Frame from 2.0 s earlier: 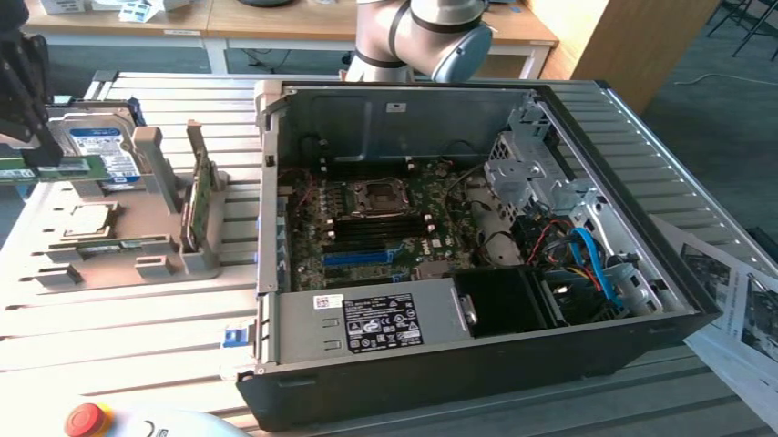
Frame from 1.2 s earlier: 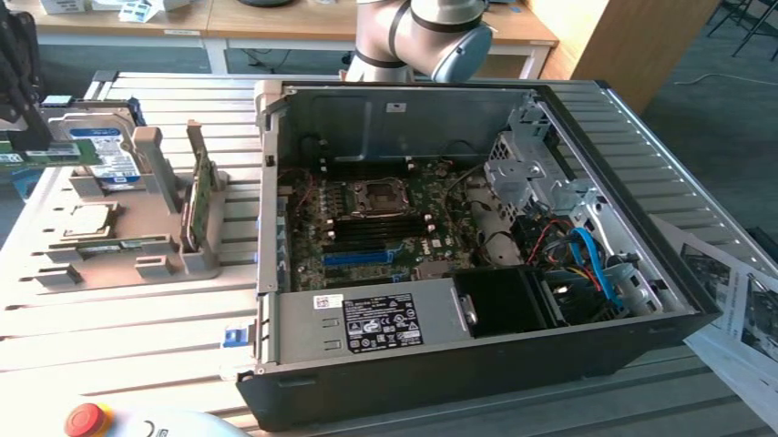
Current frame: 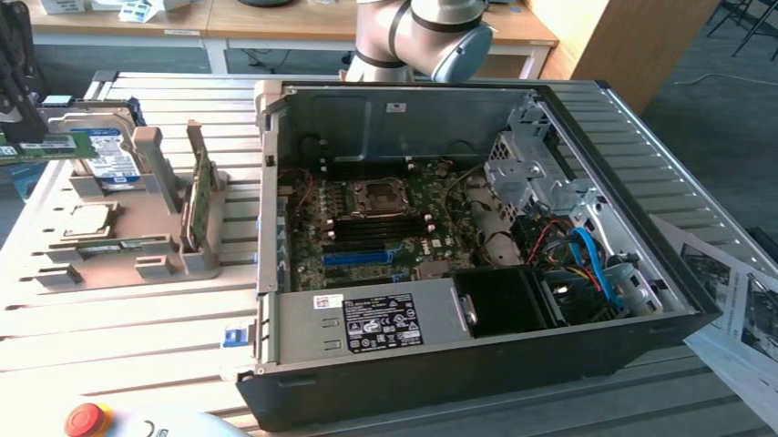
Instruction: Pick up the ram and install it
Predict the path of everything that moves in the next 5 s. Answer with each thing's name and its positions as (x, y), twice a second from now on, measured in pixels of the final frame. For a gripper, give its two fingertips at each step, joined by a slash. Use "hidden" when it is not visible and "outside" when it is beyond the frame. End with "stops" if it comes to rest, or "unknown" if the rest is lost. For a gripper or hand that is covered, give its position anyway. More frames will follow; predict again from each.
green RAM stick: (4, 147) (2, 145) (2, 144) (3, 144) (5, 144) (8, 145) (10, 145) (13, 146) (19, 149) (26, 151) (32, 153)
gripper: (36, 142)/(35, 143) (35, 140)/(35, 142) (35, 139)/(34, 140) (35, 138)/(34, 139) (34, 138)/(34, 139) (38, 138)/(37, 139) (44, 139)/(43, 140) (50, 142)/(49, 143) (55, 144)/(55, 145) (61, 146)/(61, 148) (67, 148)/(66, 150)

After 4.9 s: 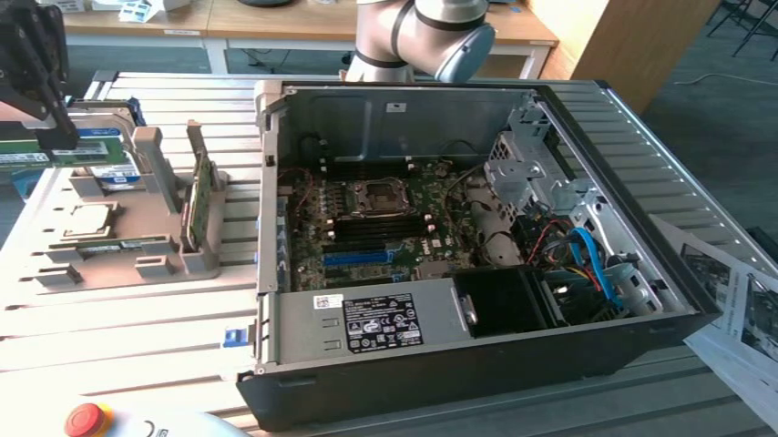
green RAM stick: (30, 153) (38, 155) (46, 158) (53, 160) (61, 163) (70, 164) (79, 166) (89, 168) (98, 170) (109, 171) (120, 173)
gripper: (66, 148)/(65, 149) (72, 150)/(71, 152) (80, 153)/(79, 154) (87, 155)/(87, 156) (95, 157)/(94, 158) (104, 158)/(104, 160) (114, 160)/(113, 161) (123, 162)/(123, 163) (132, 164)/(132, 165) (141, 166)/(141, 167) (150, 168)/(150, 169)

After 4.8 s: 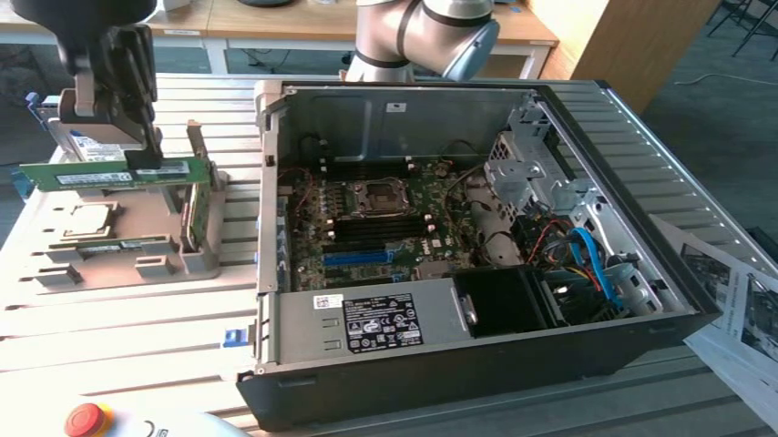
green RAM stick: (117, 172) (125, 174) (134, 176) (146, 177) (156, 178) (165, 180) (176, 181) (187, 183) (198, 184) (210, 185) (222, 186)
gripper: (146, 167)/(146, 168) (155, 169)/(155, 170) (165, 170)/(165, 172) (175, 172)/(175, 173) (185, 173)/(185, 174) (195, 174)/(195, 175) (205, 175)/(205, 177) (215, 177)/(215, 178) (226, 178)/(226, 179) (238, 179)/(238, 181) (250, 181)/(250, 182)

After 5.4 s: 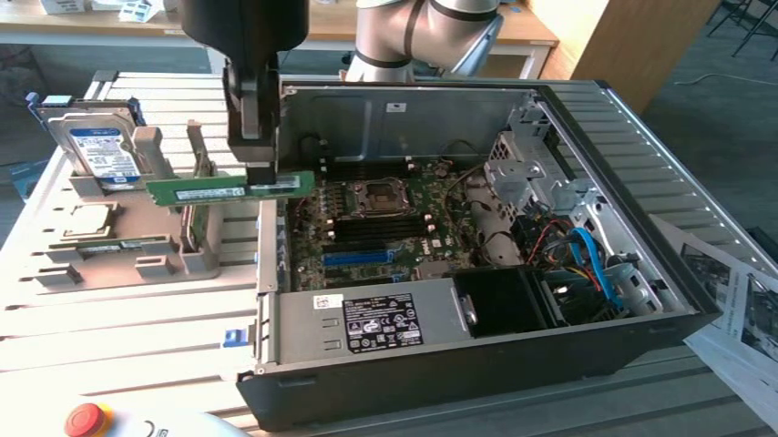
green RAM stick: (231, 187) (244, 189) (257, 190) (270, 192) (284, 193) (298, 195) (313, 196) (327, 198) (342, 201) (354, 203) (368, 206)
gripper: (259, 182)/(259, 184) (272, 184)/(272, 185) (284, 185)/(284, 186) (298, 186)/(298, 188) (312, 188)/(312, 189) (326, 189)/(326, 191) (339, 191)/(340, 192) (353, 193)/(354, 194) (368, 195)/(368, 196) (381, 197)/(382, 199) (394, 200)/(395, 202)

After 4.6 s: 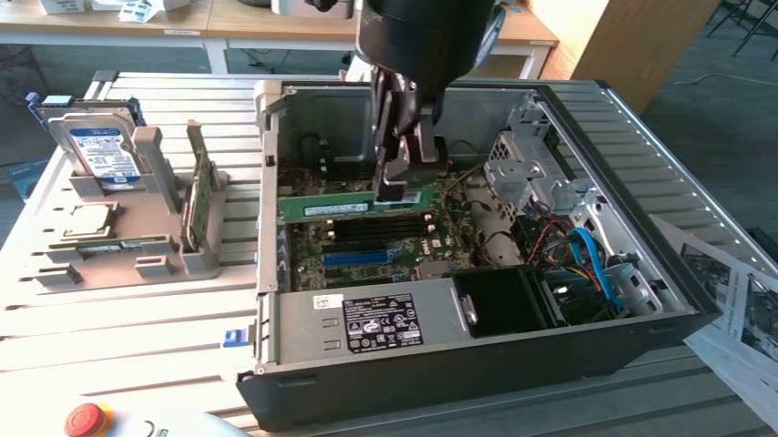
green RAM stick: (357, 204) (370, 207) (383, 210) (393, 211) (397, 211) (397, 211) (399, 206) (402, 191) (405, 182) (406, 176) (407, 170)
gripper: (384, 198)/(385, 199) (397, 201)/(398, 202) (410, 203)/(411, 205) (423, 205)/(424, 207) (426, 206)/(427, 207) (426, 206)/(427, 207) (427, 201)/(427, 202) (429, 181)/(429, 183) (430, 175)/(430, 177) (431, 170)/(432, 171) (432, 164)/(433, 165)

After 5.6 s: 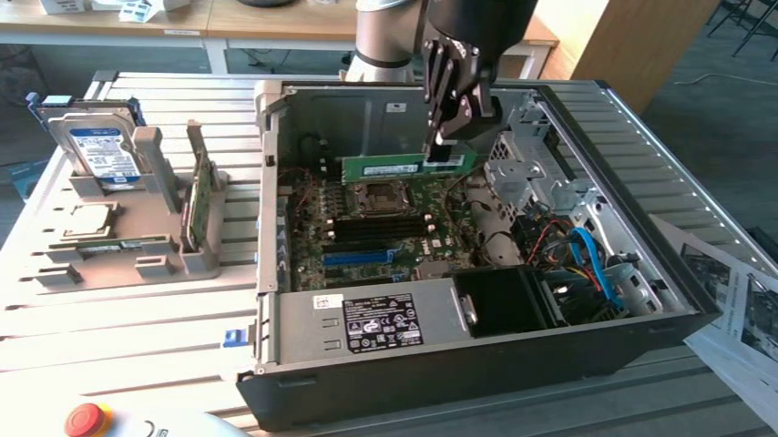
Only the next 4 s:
green RAM stick: (408, 165) (409, 161) (410, 158) (410, 154) (411, 151) (411, 147) (412, 144) (412, 141) (412, 136)
gripper: (433, 159)/(433, 160) (434, 155)/(434, 156) (434, 151)/(435, 152) (435, 147)/(435, 148) (435, 143)/(435, 144) (435, 140)/(436, 141) (435, 137)/(436, 138) (435, 133)/(435, 134) (434, 128)/(434, 128)

